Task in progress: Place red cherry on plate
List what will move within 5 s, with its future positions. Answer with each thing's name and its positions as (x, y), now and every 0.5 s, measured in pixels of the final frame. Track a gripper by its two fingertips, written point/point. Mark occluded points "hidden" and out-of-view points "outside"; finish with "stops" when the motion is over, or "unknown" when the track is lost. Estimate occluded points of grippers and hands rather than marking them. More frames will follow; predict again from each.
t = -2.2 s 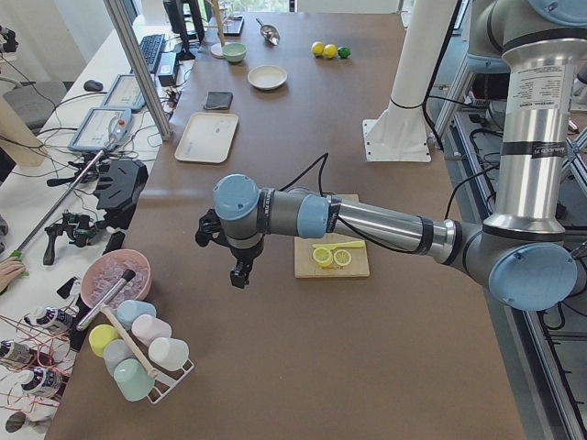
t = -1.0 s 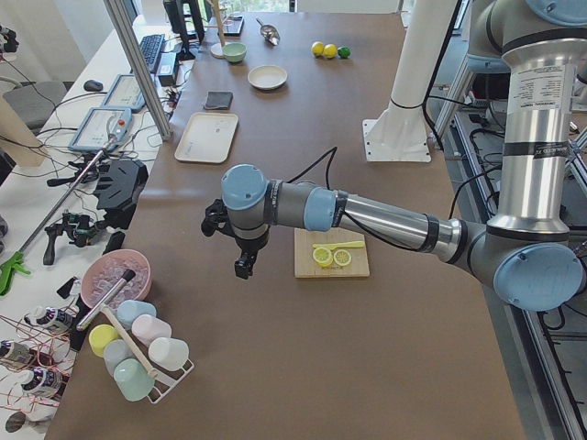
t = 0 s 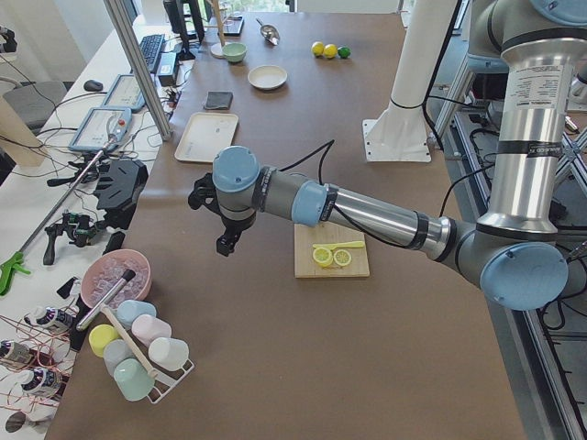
cream round plate: (267, 77) (267, 77) (267, 77) (267, 77) (267, 77) (267, 77) (265, 78) (262, 86) (277, 113) (293, 138) (294, 142)
robot's left gripper: (230, 250)/(249, 223) (239, 240)/(252, 211) (257, 234)/(267, 205) (255, 236)/(265, 207) (251, 236)/(260, 208) (248, 236)/(257, 208) (247, 235)/(257, 207) (246, 234)/(256, 205) stops
robot's right gripper: (286, 7)/outside (281, 18)/(282, 11) (279, 40)/(281, 32) (268, 58)/(270, 50) (269, 66)/(270, 60) (271, 70)/(272, 66) (272, 71)/(272, 70) (267, 73)/(267, 73) (281, 100)/(281, 100) (302, 128)/(302, 127) (296, 127)/(297, 126)

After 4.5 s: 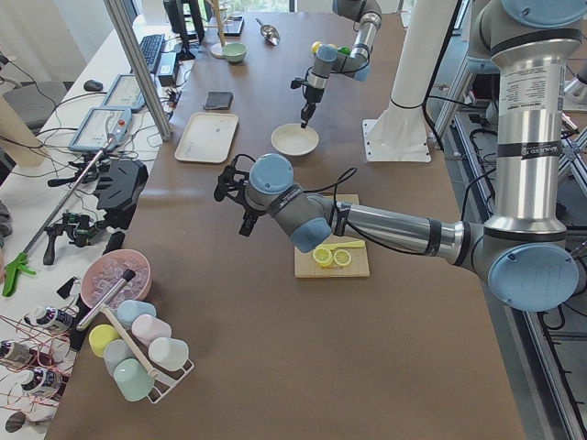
pair of dark red cherries: hidden hidden hidden hidden (313, 222) (313, 222) (313, 222) (307, 198) (301, 174) (294, 151) (288, 141)
robot's left gripper: (245, 228)/(257, 200) (247, 230)/(258, 202) (265, 231)/(273, 203) (288, 235)/(294, 211) (307, 228)/(311, 207) (313, 228)/(317, 213) (314, 227)/(317, 216) (314, 217)/(315, 215) (310, 194)/(310, 192) (295, 151)/(296, 149) (289, 142)/(289, 140)
robot's right gripper: (303, 129)/(303, 128) (294, 126)/(296, 124) (268, 85)/(274, 79) (261, 44)/(265, 38) (270, 24)/(271, 17) (274, 21)/(273, 14) (274, 21)/(274, 14) (274, 21)/(274, 14) (276, 21)/(276, 14) (284, 14)/(285, 6) (297, 6)/outside

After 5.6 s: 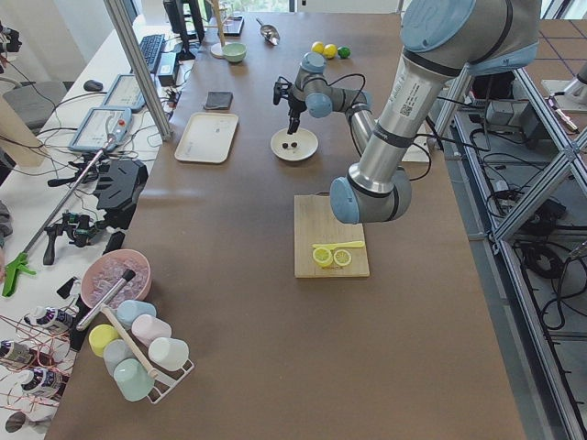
robot's left gripper: (289, 135)/(290, 118) (269, 134)/(272, 118) (235, 186)/(247, 167) (215, 256)/(233, 231) (230, 299)/(245, 267) (253, 326)/(262, 291) (269, 329)/(275, 294) stops

